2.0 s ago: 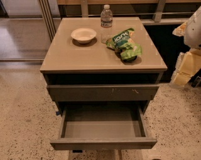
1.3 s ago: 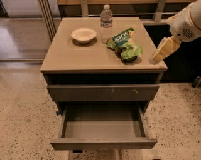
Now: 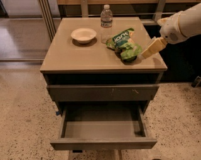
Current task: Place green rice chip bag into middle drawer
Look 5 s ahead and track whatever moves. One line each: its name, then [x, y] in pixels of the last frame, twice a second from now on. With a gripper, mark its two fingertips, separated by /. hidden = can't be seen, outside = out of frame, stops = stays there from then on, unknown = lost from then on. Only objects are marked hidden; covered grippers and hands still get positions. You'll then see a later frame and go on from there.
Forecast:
green rice chip bag: [124, 45] [124, 45] [124, 45] [124, 45] [124, 44] [125, 43] [125, 43] [125, 44] [125, 46] [124, 49] [124, 52]
robot gripper: [140, 57]/[158, 22] [134, 60]/[152, 26] [129, 62]/[146, 31] [124, 63]/[141, 36] [124, 59]/[137, 39] [125, 56]/[134, 42] [126, 56]/[135, 42] [128, 56]/[136, 42] [129, 58]/[136, 43] [131, 60]/[136, 44] [133, 63]/[136, 46]

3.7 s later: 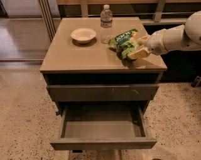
green rice chip bag: [125, 44] [125, 47] [124, 50] [124, 54] [127, 59] [132, 70] [134, 74] [131, 81] [127, 97] [121, 113] [121, 118]
robot gripper: [128, 56]/[136, 42] [130, 59]/[136, 43] [131, 61]/[136, 45] [134, 64]/[136, 47] [142, 70]/[140, 50] [152, 80]/[145, 58] [156, 83]/[147, 61] [151, 91]/[143, 70] [143, 108]/[137, 88] [135, 122]/[129, 104] [133, 127]/[128, 111]

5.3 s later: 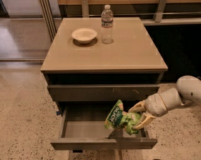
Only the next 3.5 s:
green rice chip bag: [122, 119] [120, 119] [117, 119] [116, 120] [112, 120] [108, 120] [108, 119] [108, 118]
robot gripper: [133, 128]/[128, 112] [129, 127]/[125, 113] [124, 127]/[122, 114] [123, 128]/[121, 115] [118, 130]/[117, 117] [114, 130]/[114, 118] stops

